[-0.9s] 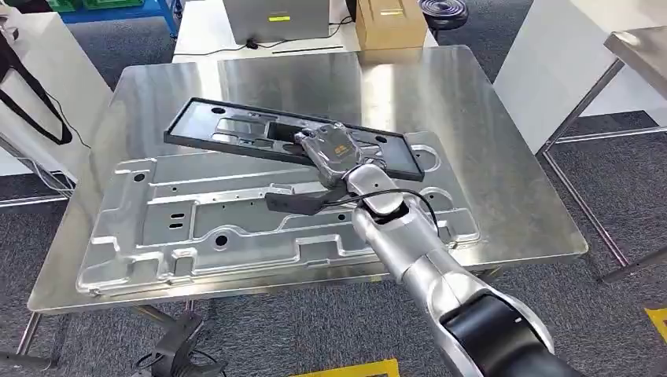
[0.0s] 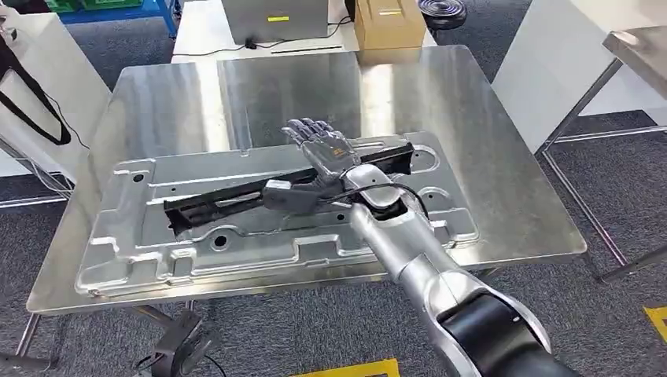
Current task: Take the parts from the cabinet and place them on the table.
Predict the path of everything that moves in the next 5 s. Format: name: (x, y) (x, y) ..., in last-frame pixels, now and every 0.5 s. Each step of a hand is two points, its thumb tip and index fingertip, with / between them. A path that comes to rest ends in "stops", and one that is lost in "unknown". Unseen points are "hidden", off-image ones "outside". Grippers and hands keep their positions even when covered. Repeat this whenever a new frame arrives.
black rectangular plastic frame: (291, 187) (295, 188) (287, 174) (287, 174) (291, 174) (247, 170) (264, 154) (266, 131) (273, 107) (279, 86) (286, 66)
right robot hand: (289, 177)/(283, 130) (286, 155)/(298, 117) (276, 152)/(298, 97) (229, 160)/(238, 81) (211, 178)/(213, 93) (193, 188)/(189, 100) (187, 206)/(176, 119) (180, 227)/(168, 139) (170, 244)/(157, 157) outside outside

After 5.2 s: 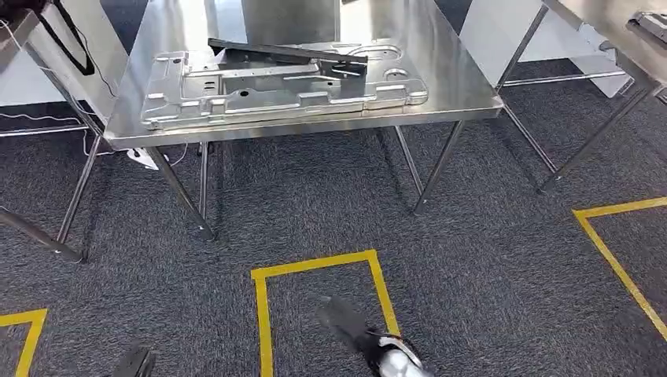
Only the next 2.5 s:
black rectangular plastic frame: (289, 57) (276, 40) (298, 23) (289, 17) (280, 12) (271, 6)

